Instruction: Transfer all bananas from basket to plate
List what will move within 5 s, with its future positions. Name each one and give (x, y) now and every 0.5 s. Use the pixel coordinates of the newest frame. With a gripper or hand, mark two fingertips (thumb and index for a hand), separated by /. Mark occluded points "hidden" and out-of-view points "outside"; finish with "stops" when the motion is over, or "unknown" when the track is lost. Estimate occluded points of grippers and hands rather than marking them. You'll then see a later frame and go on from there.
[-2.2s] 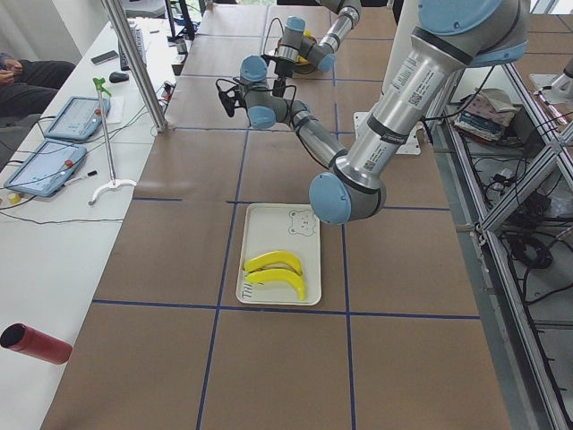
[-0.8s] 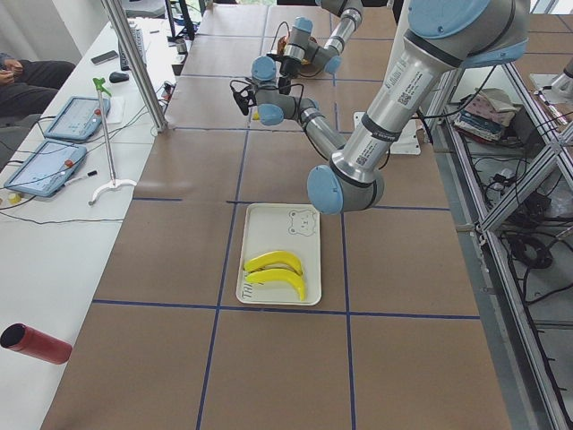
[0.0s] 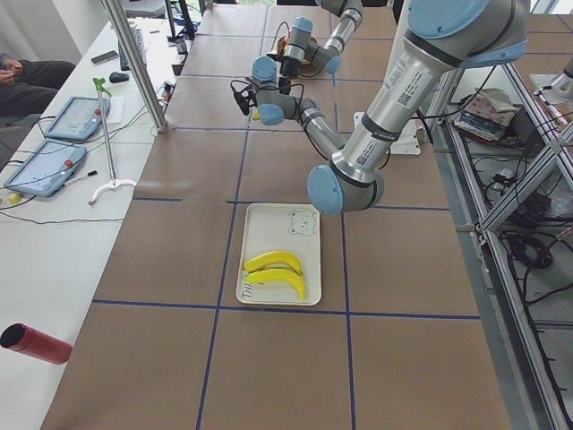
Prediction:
yellow banana: (276, 107) (276, 107) (276, 107) (274, 110) (267, 129) (254, 171) (256, 200) (263, 224) (269, 243) stops
robot's left gripper: (264, 119)/(257, 108) (264, 119)/(258, 109) (263, 117)/(259, 110) (262, 117)/(258, 110) (253, 137)/(249, 130) (236, 176)/(230, 169) (242, 232)/(236, 225) (249, 252)/(243, 246) (255, 248)/(242, 231) (255, 215)/(244, 194) (252, 197)/(242, 175)
robot's right gripper: (275, 109)/(277, 111) (275, 109)/(277, 111) (275, 108)/(277, 111) (273, 103)/(277, 108) (265, 102)/(271, 103) (263, 96)/(269, 90) (266, 79)/(270, 69) (266, 75)/(269, 64) (267, 69)/(269, 58) (282, 50)/(281, 38) (297, 41)/(292, 30)

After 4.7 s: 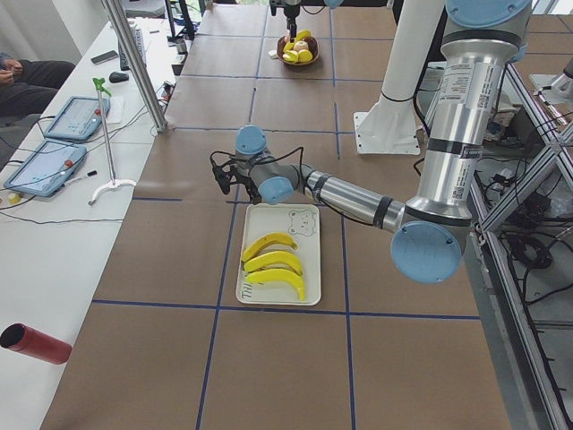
yellow banana: (296, 39) (295, 39) (294, 40) (293, 40) (292, 40) (285, 41) (275, 43) (264, 45) (266, 65) (267, 84) (269, 90)
robot's left gripper: (252, 202)/(242, 180) (252, 196)/(243, 174) (253, 195)/(243, 173) (254, 195)/(244, 174) (255, 196)/(245, 174) (254, 195)/(245, 173) (253, 185)/(244, 163) (255, 161)/(248, 140) (257, 136)/(247, 115) (259, 118)/(248, 99) (259, 111)/(248, 93)
robot's right gripper: (291, 45)/(288, 32) (300, 39)/(293, 28) (303, 41)/(294, 31) (303, 41)/(296, 34) (302, 41)/(298, 36) (299, 36)/(296, 32) (283, 37)/(280, 34) (273, 49)/(272, 46) (269, 65)/(268, 63) (269, 89)/(270, 89) (275, 99)/(276, 100)

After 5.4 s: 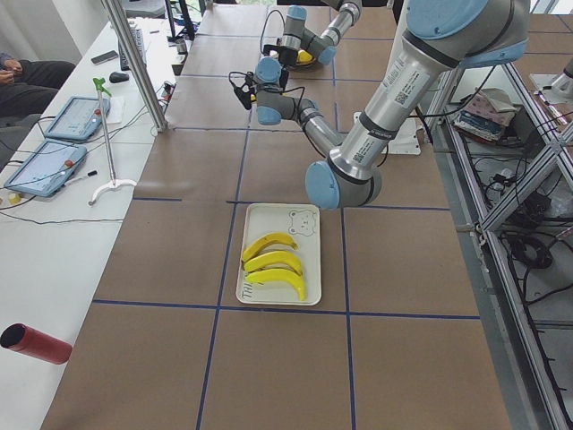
yellow banana: (271, 92) (272, 92) (273, 93) (266, 109) (258, 125) (257, 157) (258, 193) (260, 219) (266, 225) (268, 228) hidden
robot's left gripper: (263, 107)/(251, 90) (267, 108)/(256, 92) (264, 103)/(259, 96) (262, 104)/(258, 98) (254, 125)/(250, 119) (241, 164)/(236, 158) (246, 209)/(241, 203) (255, 231)/(250, 225) (262, 240)/(250, 222) (250, 249)/(243, 224) (238, 281)/(244, 252)
robot's right gripper: (277, 100)/(277, 101) (277, 100)/(278, 101) (277, 101)/(278, 102) (276, 97)/(278, 99) (269, 96)/(273, 96) (268, 91)/(272, 84) (268, 75)/(269, 63) (267, 69)/(267, 57) (266, 67)/(266, 55) (263, 51)/(263, 40) (267, 28)/(264, 17)

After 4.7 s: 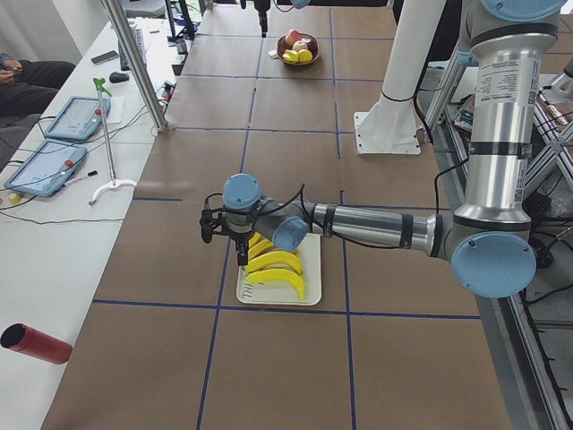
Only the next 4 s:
hand on the left: (12, 73)/(14, 78) (19, 72)/(22, 77) (26, 71)/(30, 76) (40, 78)/(44, 82) (54, 84)/(58, 88) (58, 81)/(62, 85) (53, 72)/(58, 75) (40, 55)/(45, 57) (26, 38)/(32, 38)
hand on the right: (13, 69)/(18, 74) (15, 67)/(21, 72) (20, 64)/(25, 68) (60, 45)/(65, 46) (99, 26)/(105, 24) (70, 26)/(76, 27) (40, 30)/(46, 33) (31, 32)/(38, 34) (22, 34)/(29, 36)
robot's left gripper: (242, 262)/(241, 234) (245, 296)/(253, 267) (252, 308)/(260, 277) (254, 311)/(262, 280) (252, 317)/(261, 285) (258, 320)/(267, 288) stops
robot's right gripper: (264, 39)/(261, 28) (272, 17)/(268, 8) (285, 7)/outside (288, 9)/(285, 1) stops

